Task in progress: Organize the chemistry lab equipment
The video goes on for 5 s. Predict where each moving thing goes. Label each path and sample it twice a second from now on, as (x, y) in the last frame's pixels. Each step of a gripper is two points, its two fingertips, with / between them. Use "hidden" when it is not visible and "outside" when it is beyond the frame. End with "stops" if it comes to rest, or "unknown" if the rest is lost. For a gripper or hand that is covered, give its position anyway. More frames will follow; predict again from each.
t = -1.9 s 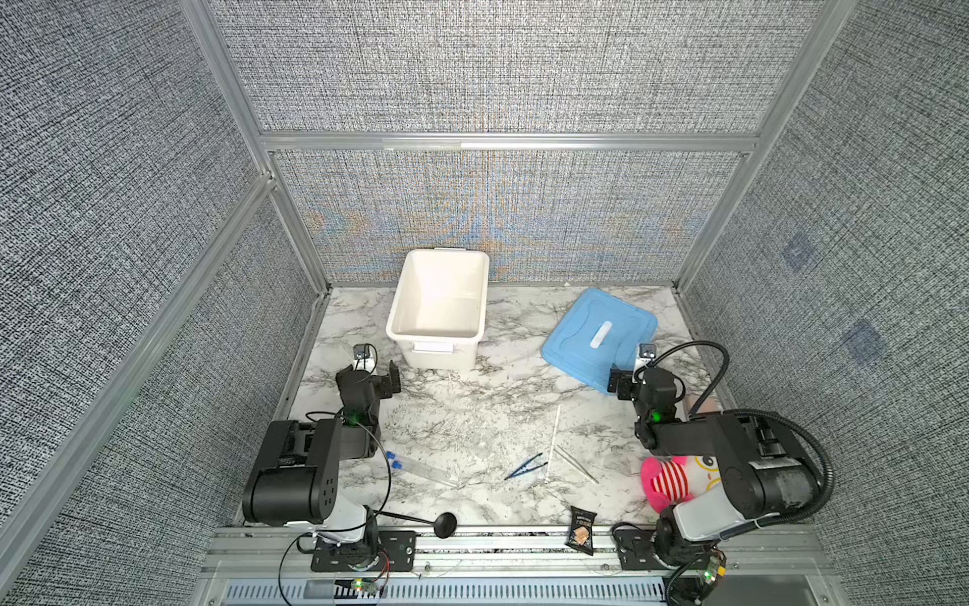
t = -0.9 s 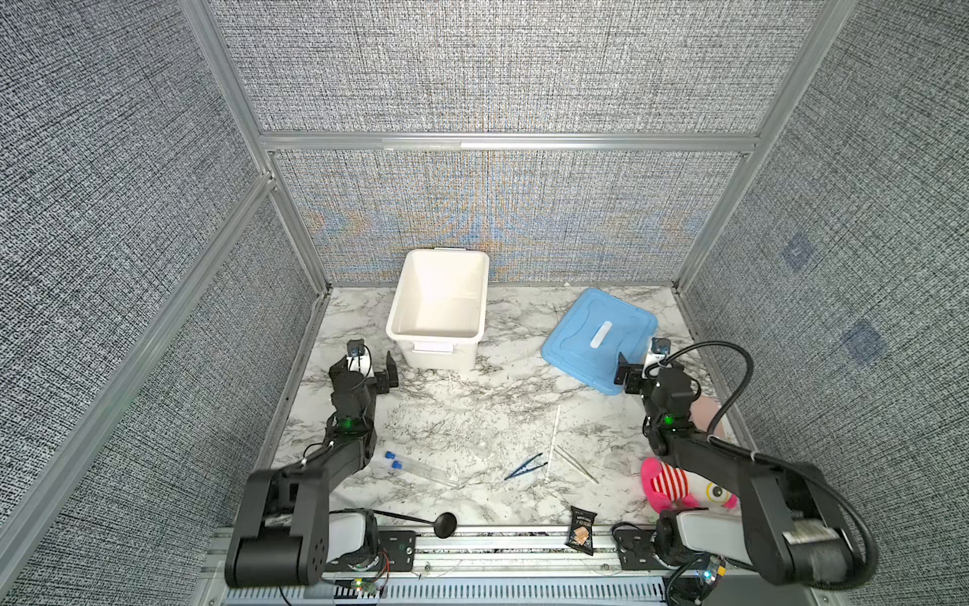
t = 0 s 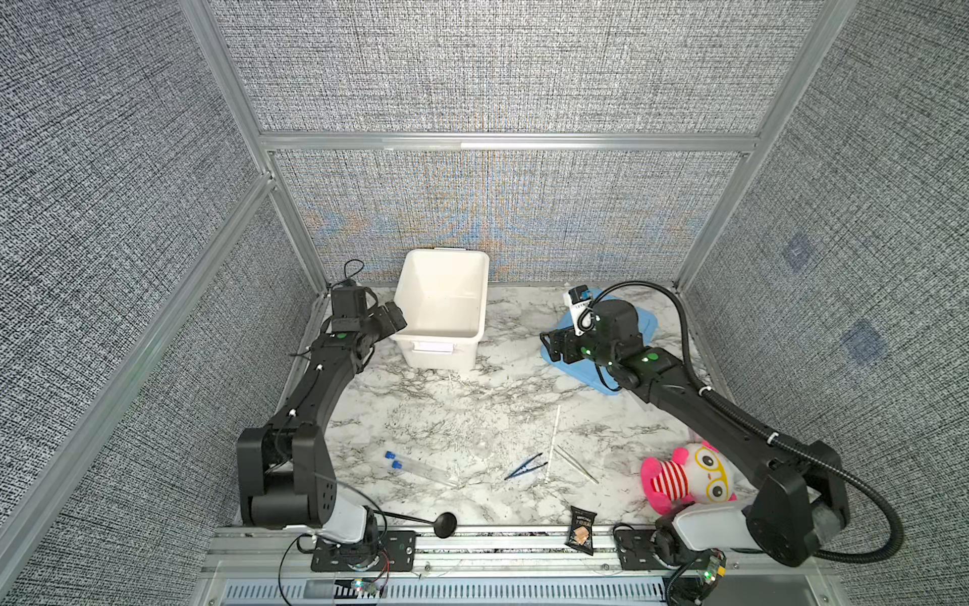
white plastic bin: (439, 308) (453, 311) (466, 314) (469, 315) (474, 317) (485, 324) (488, 327) (489, 327) (489, 333) stops
robot's left gripper: (369, 327)/(400, 311) (398, 333)/(421, 327) (429, 345)/(450, 340) (430, 340)/(452, 333) (416, 343)/(441, 336) (412, 342)/(438, 336) (414, 342)/(439, 335) (420, 341)/(443, 331) (416, 346)/(440, 336) (412, 352)/(437, 342) (371, 367)/(410, 350)
robot's right gripper: (541, 335)/(572, 326) (520, 335)/(544, 327) (503, 322)/(526, 320) (517, 330)/(529, 328) (529, 326)/(535, 324) (548, 328)/(552, 326) (548, 333)/(552, 330) (542, 329)/(549, 324) (544, 323)/(548, 319) (546, 320)/(555, 309) (514, 326)/(525, 311)

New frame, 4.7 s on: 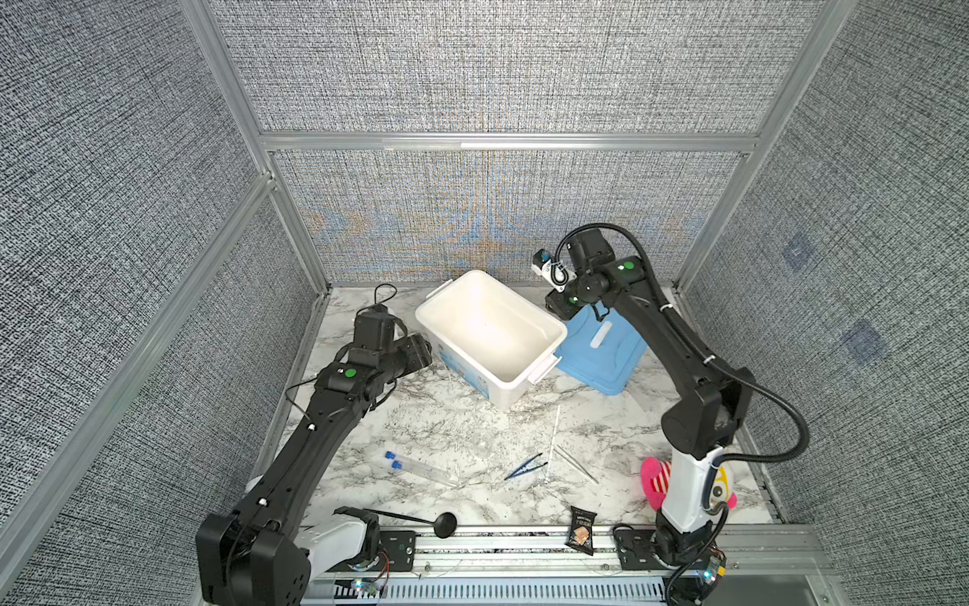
robot's left gripper: (404, 356)/(430, 346) (354, 369)/(393, 350) (342, 371)/(380, 350) (340, 378)/(379, 357) (341, 380)/(380, 359) (341, 382)/(379, 361) (353, 383)/(388, 361) (365, 385)/(397, 362) stops
robot's right gripper: (547, 308)/(559, 296) (485, 365)/(493, 347) (482, 469)/(476, 447) (488, 463)/(481, 444) (491, 462)/(488, 453) (482, 448)/(482, 447) (485, 364)/(485, 363) (505, 351)/(505, 351) (515, 365)/(515, 364) (529, 361)/(530, 361) (537, 363)/(537, 361)

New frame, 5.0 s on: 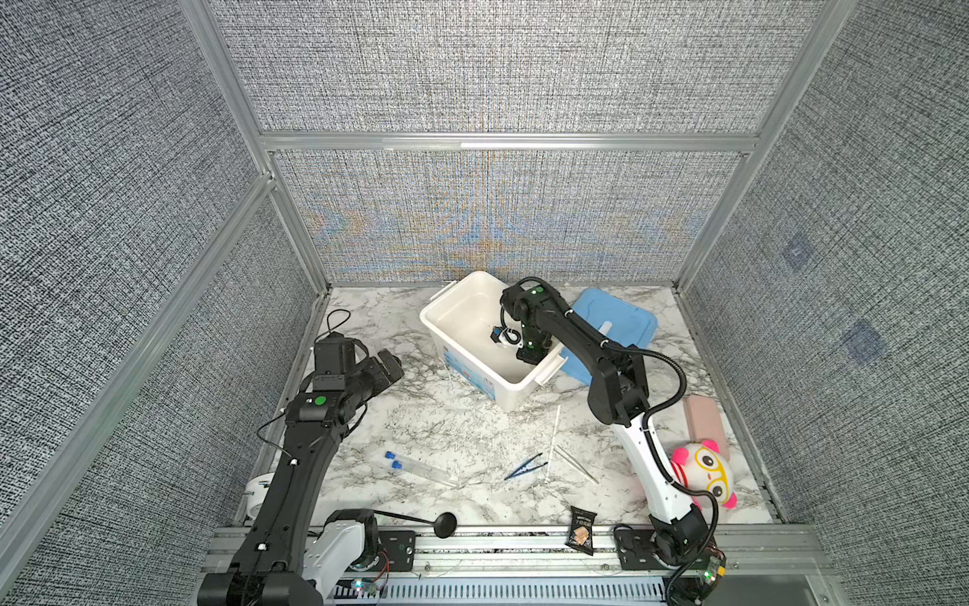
robot's left gripper: (366, 384)/(398, 361) (365, 385)/(397, 361) (346, 378)/(381, 352) (317, 389)/(350, 357) (330, 399)/(355, 365) stops
robot's right gripper: (536, 363)/(538, 360) (527, 351)/(531, 341) (499, 356)/(502, 341) (426, 446)/(427, 427) (403, 492)/(402, 477) (398, 486)/(398, 471) (393, 480)/(394, 465) stops

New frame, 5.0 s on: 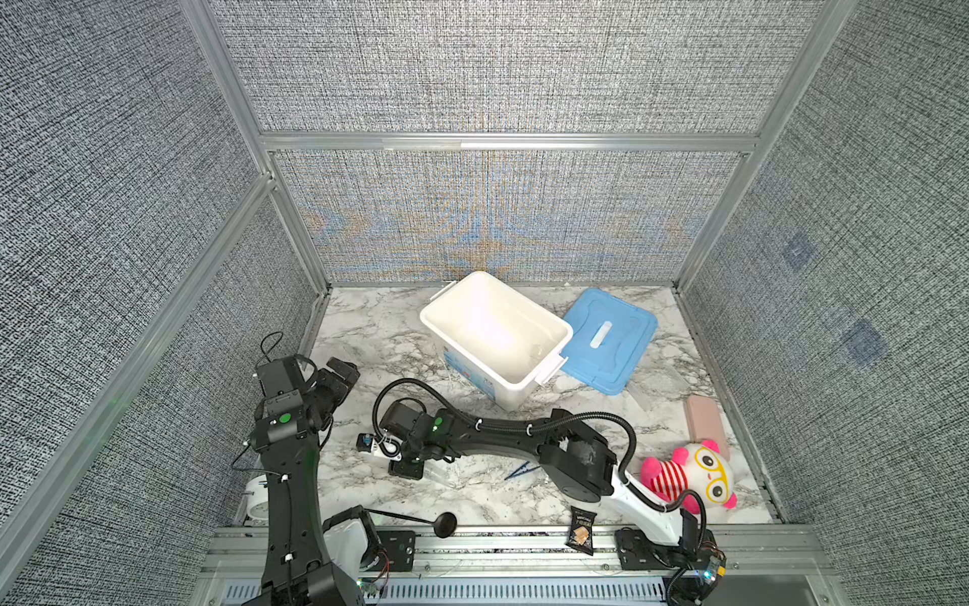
test tube with blue cap: (424, 474) (424, 474) (431, 467) (449, 443) (467, 420) (484, 397) (489, 404) (490, 407) (519, 412) (571, 419) (618, 403)
robot's left gripper: (332, 400)/(353, 366) (331, 400)/(353, 366) (329, 400)/(351, 366) (332, 403)/(353, 369) (338, 402)/(358, 368) (346, 401)/(363, 367) (349, 402)/(366, 368) (351, 402)/(367, 368) (363, 388)/(384, 359) (365, 379)/(389, 351) (366, 372)/(390, 344)
robot's right gripper: (392, 474)/(394, 459) (392, 474)/(394, 466) (396, 463)/(398, 456) (412, 420)/(415, 414) (426, 391)/(429, 385) (439, 384)/(442, 379) (447, 393)/(450, 388) (450, 396)/(452, 391) (479, 396)/(482, 391) (538, 405)/(541, 401) (588, 381)/(593, 378)

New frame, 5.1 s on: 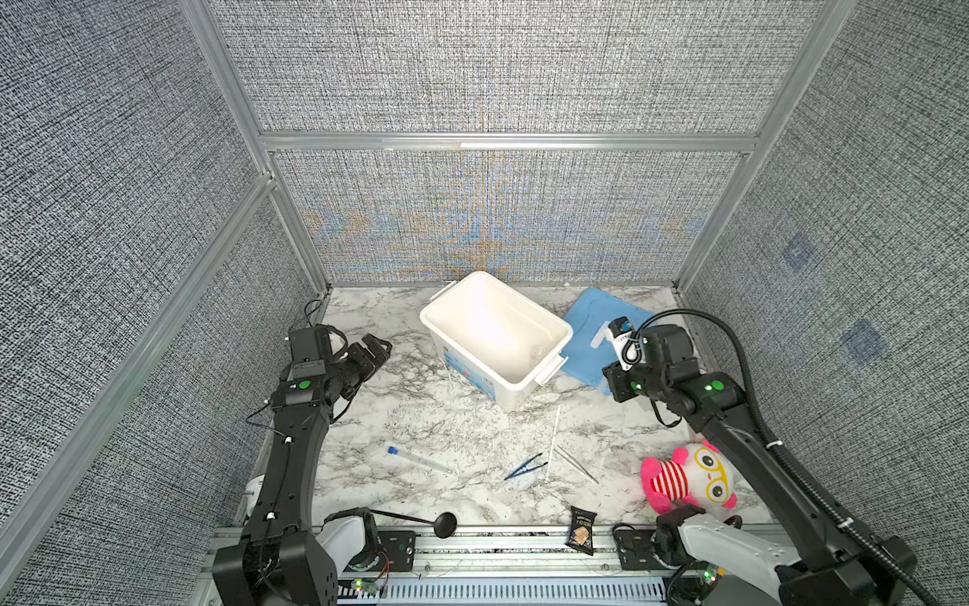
test tube with blue cap: (630, 395) (662, 379) (662, 374) (660, 373) (659, 373) (659, 373) (656, 373) (650, 374) stops
robot's right gripper: (602, 371)/(607, 369) (651, 348)/(657, 348) (657, 348)/(663, 348) (653, 349)/(658, 348) (653, 346)/(658, 346) (653, 348)/(658, 347) (649, 354)/(654, 353) (646, 359)/(654, 358) (647, 361)/(656, 360) (643, 356)/(658, 355) (646, 337)/(688, 339)

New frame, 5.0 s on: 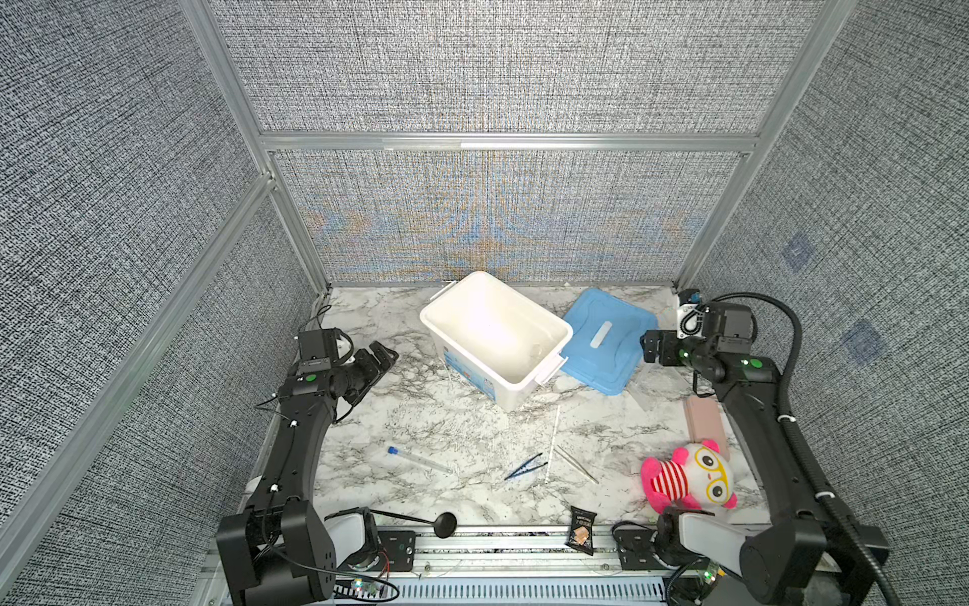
test tube with blue cap: (422, 461) (422, 461) (422, 461) (422, 461) (422, 461) (422, 461) (423, 460) (426, 457) (444, 443) (481, 417) (528, 382)
robot's left gripper: (372, 382)/(397, 355) (362, 385)/(390, 358) (336, 407)/(365, 376) (321, 420)/(350, 386) (315, 423)/(342, 387) (315, 424)/(340, 387) (317, 424)/(341, 386) (318, 425)/(341, 387) (321, 422)/(344, 384) (329, 416)/(353, 380) (336, 412)/(361, 377)
robot's right gripper: (643, 339)/(684, 339) (647, 330)/(683, 336) (555, 352)/(573, 339) (451, 414)/(462, 394) (400, 459)/(410, 435) (386, 457)/(392, 441) (388, 455)/(392, 447) (398, 451)/(400, 446) (412, 429)/(416, 424) (447, 391)/(451, 387) (519, 335)/(524, 333)

